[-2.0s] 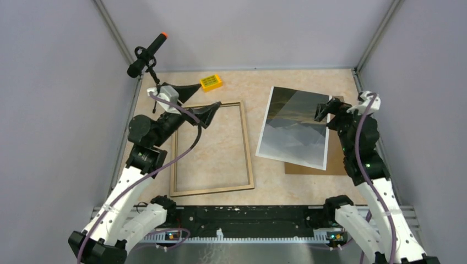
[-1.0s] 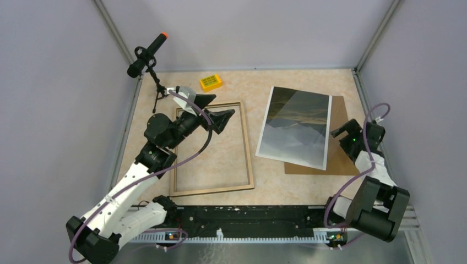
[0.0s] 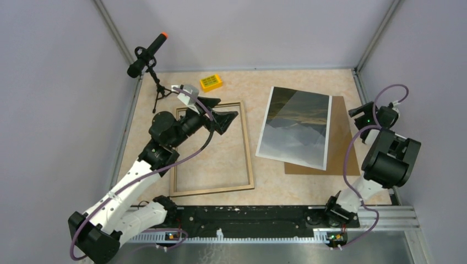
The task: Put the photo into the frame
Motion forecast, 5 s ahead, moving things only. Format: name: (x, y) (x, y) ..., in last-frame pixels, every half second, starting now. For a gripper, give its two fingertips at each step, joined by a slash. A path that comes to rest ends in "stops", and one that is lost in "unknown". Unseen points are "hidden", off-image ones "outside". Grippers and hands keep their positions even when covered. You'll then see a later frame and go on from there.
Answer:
clear plastic sheet: (296, 127) (296, 127) (296, 127) (295, 127) (293, 126) (292, 126) (291, 126) (295, 122) (297, 117) (290, 111) (276, 110)
robot's left gripper: (221, 100)/(237, 111) (221, 100)/(237, 112) (222, 101)/(238, 112) (224, 102)/(239, 113) (224, 103)/(240, 113) (225, 103)/(240, 113) (227, 104)/(242, 114) (228, 106)/(243, 116) (224, 105)/(240, 114) (219, 103)/(237, 112) (213, 101)/(232, 109)
robot's right gripper: (351, 111)/(359, 124) (352, 109)/(355, 118) (348, 106)/(348, 110) (337, 105)/(338, 108) (324, 105)/(325, 107) (316, 106)/(316, 108) (315, 107)/(315, 107) (338, 90)/(338, 90) (336, 76)/(336, 76) (319, 61)/(319, 61) (275, 62)/(275, 62)

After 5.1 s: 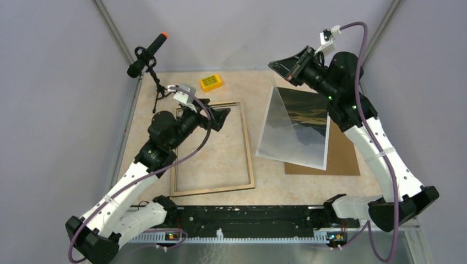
clear plastic sheet: (274, 109) (267, 113) (266, 128) (252, 131) (243, 137) (234, 144) (233, 144) (225, 142) (221, 142) stops
robot's left gripper: (210, 99)/(229, 107) (193, 93)/(215, 100) (207, 97)/(227, 104) (212, 101)/(231, 108) (217, 104)/(235, 112) (219, 104)/(236, 112) (218, 104)/(236, 111) (215, 101)/(234, 107) (217, 101)/(236, 109) (211, 97)/(230, 107) (210, 98)/(229, 109)
robot's right gripper: (271, 62)/(271, 62) (272, 67)/(272, 67) (287, 104)/(287, 104) (275, 114)/(276, 116) (268, 128)/(270, 132) (259, 140)/(260, 143) (260, 140)/(260, 140) (249, 133)/(249, 133) (246, 135)/(247, 136) (247, 135)/(252, 139) (252, 137)/(269, 139)

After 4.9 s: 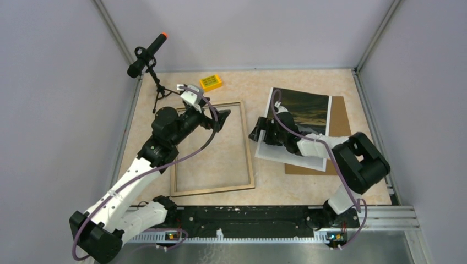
clear plastic sheet: (220, 143) (220, 143) (220, 143) (220, 143) (219, 144) (215, 145) (211, 146) (209, 147) (207, 147) stops
robot's right gripper: (250, 136)/(266, 139) (282, 122)/(302, 127) (267, 139)/(284, 142) (253, 151)/(264, 153) (246, 148)/(249, 149) (235, 140)/(238, 142) (232, 143)/(234, 144) (227, 143)/(227, 143) (224, 141)/(224, 141) stops

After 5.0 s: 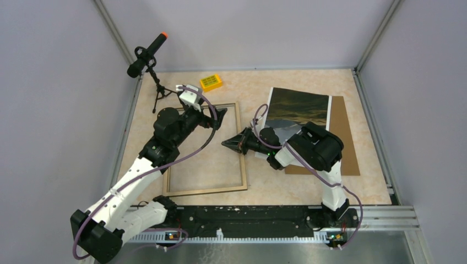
robot's left gripper: (206, 99)/(226, 108) (205, 99)/(226, 107) (202, 103)/(223, 107) (159, 133)/(178, 124) (154, 155)/(167, 140) (168, 158)/(178, 143) (172, 159)/(181, 144) stops
robot's right gripper: (222, 142)/(222, 142) (222, 141)/(222, 141) (221, 143)/(221, 143) (221, 147)/(221, 147) (221, 148)/(221, 148) (224, 149)/(224, 149) (228, 149)/(228, 149) (230, 148)/(230, 148) stops

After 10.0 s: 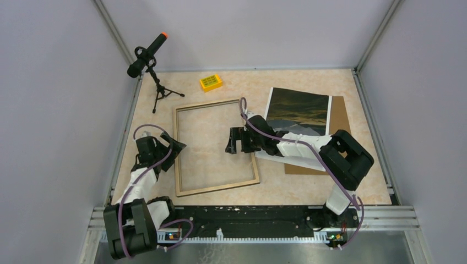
robot's left gripper: (174, 160)/(184, 145) (171, 162)/(181, 147) (166, 143)/(178, 131) (184, 131)/(198, 129) (186, 131)/(202, 132) (202, 136)/(216, 141) (222, 155)/(234, 162) (229, 147)/(242, 156) (235, 136)/(248, 145) stops
robot's right gripper: (226, 150)/(243, 148) (225, 149)/(244, 146) (230, 150)/(249, 145) (234, 151)/(253, 146) (261, 147)/(281, 146) (312, 132)/(326, 145) (318, 135)/(331, 147) (329, 101)/(334, 108) (330, 96)/(333, 101) (322, 96)/(324, 100) (314, 104)/(315, 107)

